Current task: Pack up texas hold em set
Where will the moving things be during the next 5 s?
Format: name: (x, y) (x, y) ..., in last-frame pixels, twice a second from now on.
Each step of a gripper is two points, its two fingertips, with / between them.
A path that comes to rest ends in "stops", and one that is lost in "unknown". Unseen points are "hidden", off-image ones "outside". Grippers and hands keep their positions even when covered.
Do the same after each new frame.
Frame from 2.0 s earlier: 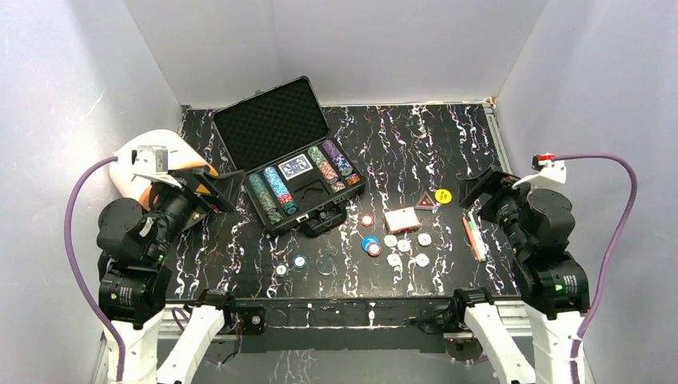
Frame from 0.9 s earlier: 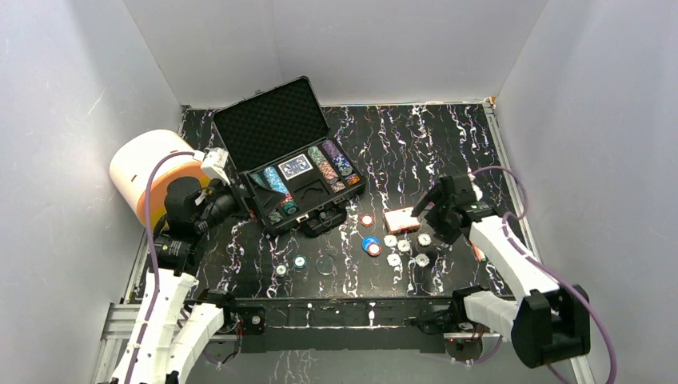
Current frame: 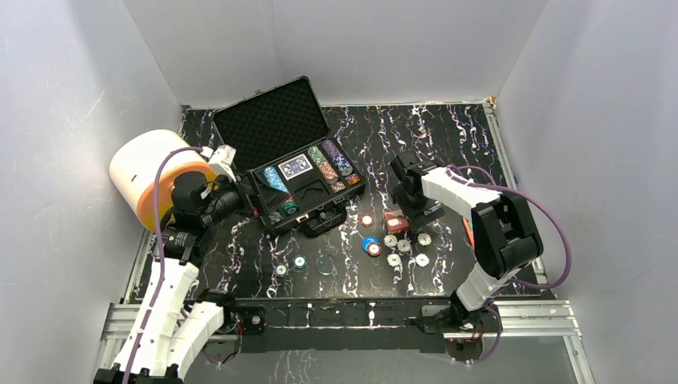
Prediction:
red card deck: (400, 220) (399, 221) (396, 220) (366, 209) (348, 205) (322, 193) (301, 186) (312, 189) stops
robot's left gripper: (269, 194)/(289, 194) (270, 196)/(290, 196) (276, 202)/(294, 197) (316, 221)/(337, 216) (334, 213)/(344, 209) (338, 208)/(341, 207) (306, 189)/(309, 188) (306, 194)/(309, 192) (312, 192)/(314, 190) (287, 191)/(310, 176) (292, 196)/(305, 187)
robot's right gripper: (397, 204)/(411, 228) (398, 212)/(412, 235) (394, 211)/(404, 229) (356, 197)/(369, 217) (338, 193)/(349, 214) (337, 188)/(353, 214) (361, 168)/(383, 183) (352, 188)/(370, 195) stops

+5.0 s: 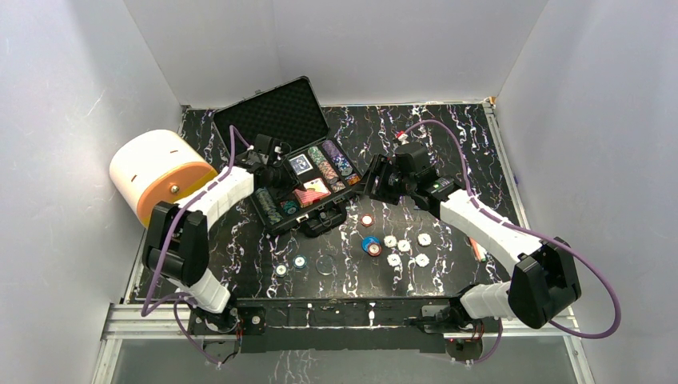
clear round dealer button: (326, 264) (326, 264) (326, 264) (326, 264) (326, 264) (326, 264) hidden hidden hidden hidden (296, 165)
robot's left gripper: (298, 197)/(306, 191) (301, 199)/(303, 197) (292, 188)/(304, 182) (248, 182)/(274, 173) (237, 189)/(266, 179) (236, 190)/(266, 180) (206, 178)/(238, 164) (207, 176)/(238, 160) (214, 174)/(246, 160) (215, 175)/(247, 161) (224, 176)/(255, 163)
robot's right gripper: (353, 188)/(370, 194) (352, 191)/(369, 197) (347, 194)/(365, 198) (322, 246)/(351, 240) (318, 271)/(343, 263) (319, 263)/(338, 258) (301, 197)/(321, 194) (288, 169)/(307, 166) (289, 167)/(306, 164) (285, 165)/(306, 160) (292, 155)/(317, 151)

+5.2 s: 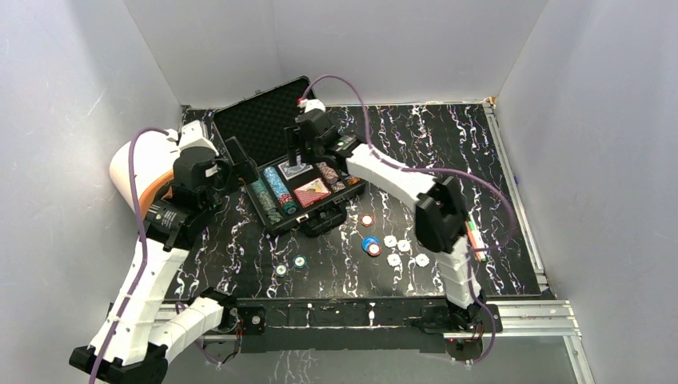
blue round blind button: (370, 244) (370, 244) (370, 244) (370, 244) hidden hidden hidden hidden hidden hidden (296, 163)
robot's left gripper: (223, 176)/(254, 163) (238, 182)/(268, 173) (242, 180)/(272, 170) (241, 179)/(270, 169) (240, 179)/(270, 169) (238, 180)/(268, 169) (228, 174)/(258, 162) (225, 176)/(256, 163) stops
robot's right gripper: (290, 156)/(315, 152) (354, 197)/(380, 194) (355, 244)/(378, 236) (363, 246)/(380, 240) (358, 234)/(373, 229) (350, 216)/(366, 211) (309, 171)/(324, 167) (291, 167)/(306, 162) (284, 162)/(298, 156) (287, 163)/(302, 156) (286, 167)/(308, 157)

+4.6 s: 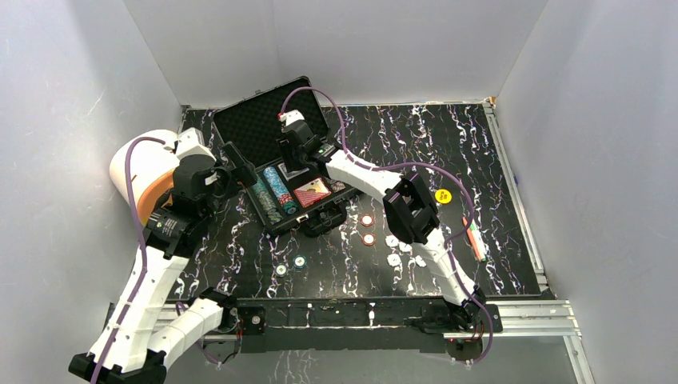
robot's left gripper: (222, 180)/(252, 165) (222, 180)/(252, 166) (236, 177)/(267, 168) (251, 173)/(279, 167) (250, 172)/(279, 167) (248, 172)/(278, 166) (247, 172)/(277, 166) (246, 172)/(276, 166) (231, 165)/(262, 156) (213, 166)/(246, 155) (214, 168)/(246, 156)
robot's right gripper: (287, 162)/(301, 156) (284, 166)/(306, 157) (339, 156)/(366, 151) (407, 195)/(434, 199) (416, 198)/(443, 203) (407, 198)/(433, 201) (408, 202)/(431, 202) (407, 203)/(428, 204) (340, 181)/(361, 177) (303, 200)/(322, 191) (299, 194)/(318, 185)

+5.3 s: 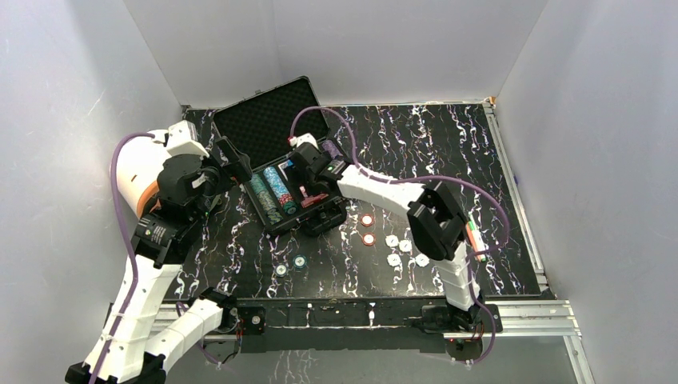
yellow round blind button: hidden (443, 196) (443, 196) (443, 196) (443, 195) (398, 185) hidden hidden hidden hidden (312, 187)
robot's left gripper: (214, 168)/(246, 156) (216, 169)/(248, 157) (222, 171)/(253, 159) (222, 171)/(253, 159) (222, 171)/(253, 159) (222, 171)/(253, 159) (221, 171)/(252, 159) (221, 172)/(252, 160) (221, 173)/(253, 161) (224, 174)/(255, 162) (235, 176)/(265, 166)
robot's right gripper: (301, 192)/(326, 181) (378, 164)/(406, 166) (434, 194)/(458, 205) (436, 194)/(455, 203) (436, 192)/(451, 198) (374, 179)/(390, 182) (312, 187)/(328, 183) (307, 187)/(323, 182) (300, 189)/(322, 180) (339, 188)/(363, 185) (364, 220)/(384, 219)

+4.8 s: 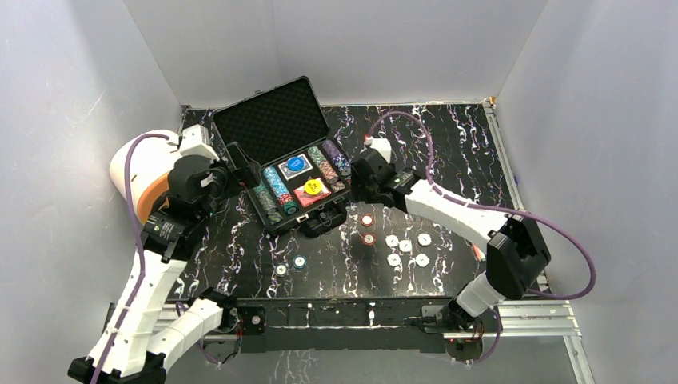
red poker chip: (367, 221) (367, 221) (367, 221) (367, 221) (368, 224) (368, 232) (369, 238) (364, 228) (353, 212) (338, 206) (333, 204)
red poker chip: (369, 240) (369, 240) (369, 240) (369, 240) (369, 240) (369, 240) (369, 240) (364, 230) (353, 213) (338, 207) (333, 205)
robot's left gripper: (227, 175)/(258, 164) (237, 177)/(266, 167) (238, 179)/(268, 168) (238, 179)/(268, 168) (240, 180)/(269, 170) (241, 180)/(270, 170) (241, 180)/(270, 170) (241, 181)/(270, 170) (271, 196)/(295, 187) (313, 212)/(332, 212) (324, 210)/(336, 209)
robot's right gripper: (354, 194)/(377, 194) (363, 224)/(383, 223) (358, 219)/(375, 217) (361, 220)/(373, 219) (363, 230)/(376, 228) (362, 236)/(376, 234) (359, 238)/(378, 235) (362, 238)/(374, 236) (356, 221)/(369, 221) (338, 198)/(349, 203) (329, 197)/(339, 203)

